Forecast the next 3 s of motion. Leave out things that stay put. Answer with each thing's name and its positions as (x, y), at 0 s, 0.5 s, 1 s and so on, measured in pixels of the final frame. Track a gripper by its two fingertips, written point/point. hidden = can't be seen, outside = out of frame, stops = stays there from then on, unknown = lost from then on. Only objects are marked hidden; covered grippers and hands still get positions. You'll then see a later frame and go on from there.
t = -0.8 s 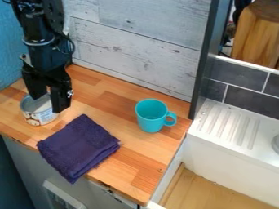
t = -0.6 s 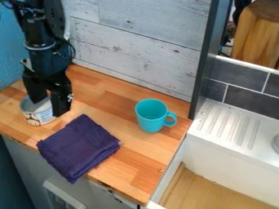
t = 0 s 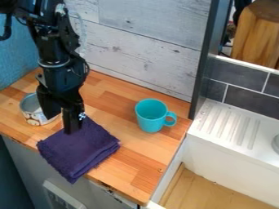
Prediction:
purple folded cloth: (78, 147) (80, 144) (91, 127) (101, 109) (113, 99) stops
black robot gripper: (51, 118)/(70, 133) (56, 136)/(76, 151) (69, 122)/(90, 134) (82, 108)/(104, 117) (95, 101)/(118, 108) (83, 67)/(106, 74) (37, 61)/(60, 71)

